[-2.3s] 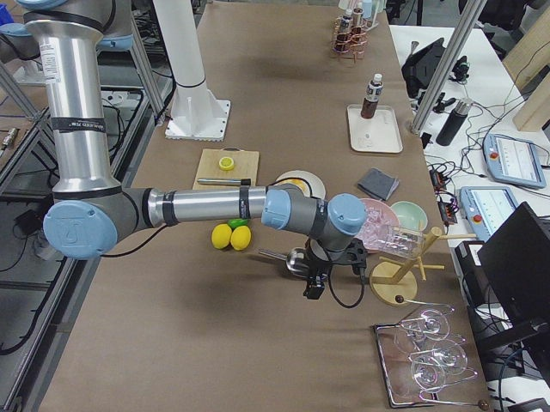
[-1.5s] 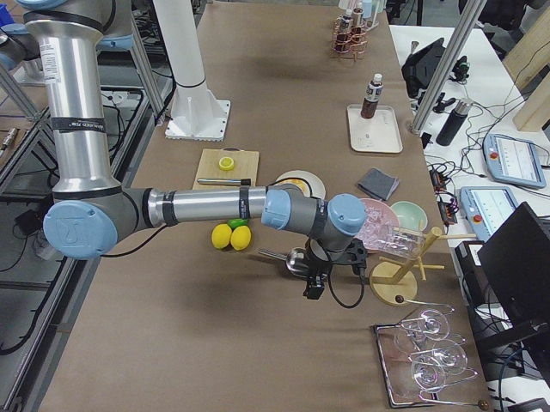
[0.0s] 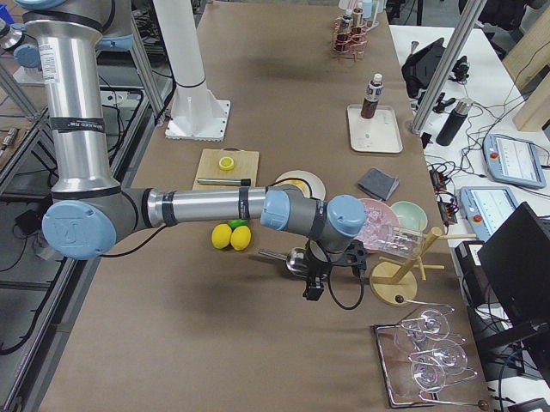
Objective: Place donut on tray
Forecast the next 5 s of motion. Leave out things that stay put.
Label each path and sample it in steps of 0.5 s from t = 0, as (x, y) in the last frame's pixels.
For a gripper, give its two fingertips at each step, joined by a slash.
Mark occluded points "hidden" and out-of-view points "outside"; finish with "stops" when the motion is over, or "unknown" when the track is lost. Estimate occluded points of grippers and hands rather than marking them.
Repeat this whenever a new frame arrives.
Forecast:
black robot gripper: (306, 298)/(316, 300) (305, 295)/(315, 297) (304, 295)/(314, 298) (303, 296)/(312, 298) (302, 292)/(311, 295) (304, 275)/(313, 277) (306, 258)/(315, 260) (306, 242)/(315, 243) (301, 230)/(308, 231) stops

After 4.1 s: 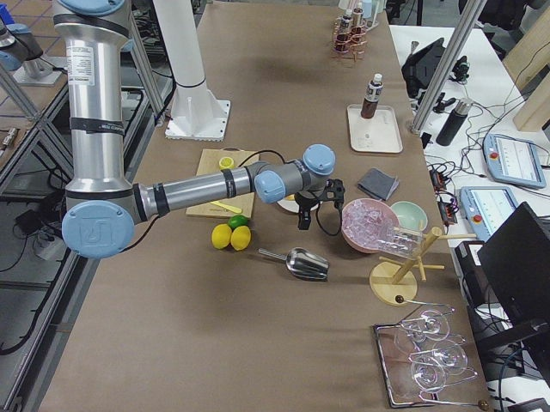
white round plate: (299, 191) (299, 191) (299, 191) (299, 191) (299, 191) (299, 191) (299, 191) (299, 191) (302, 185) (306, 175) (311, 166)
yellow glazed donut: (291, 187) hidden hidden hidden hidden hidden hidden hidden hidden hidden (304, 159)
black robot gripper: (300, 228)/(308, 230) (300, 227)/(307, 229) (299, 226)/(306, 227) (299, 224)/(306, 226) (298, 221)/(305, 222) (298, 219)/(305, 220) (297, 218)/(304, 220) (297, 217)/(304, 218) (301, 210)/(307, 211) (307, 200)/(313, 202) (313, 191)/(319, 192)

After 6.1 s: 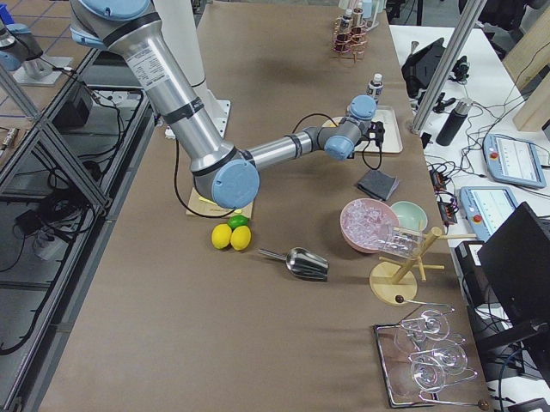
white round plate: (343, 134) (354, 132) (365, 130) (376, 128) (377, 128) (377, 129) (377, 128) (377, 130) (376, 132) stops
yellow glazed donut: (337, 131) (348, 130) (359, 128) (370, 126) (370, 127) (370, 127) (370, 126) (370, 127) (370, 129) stops
black robot gripper: (347, 156)/(353, 158) (357, 152)/(363, 153) (367, 147)/(373, 149) (376, 142)/(382, 144) (377, 142)/(383, 144) (378, 141)/(384, 143) (378, 140)/(384, 141) (378, 139)/(384, 141) (377, 141)/(383, 143) (377, 143)/(383, 145) (371, 149)/(377, 151)

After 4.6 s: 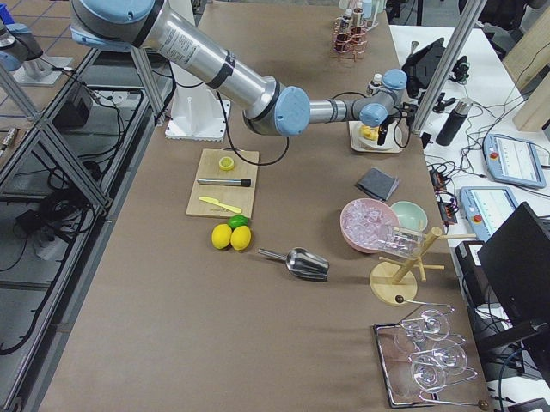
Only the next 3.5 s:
black robot gripper: (377, 143)/(383, 145) (370, 150)/(376, 152) (363, 157)/(369, 159) (352, 172)/(358, 173) (334, 203)/(341, 205) (316, 235)/(324, 236) (299, 264)/(308, 266) (287, 289)/(296, 290)

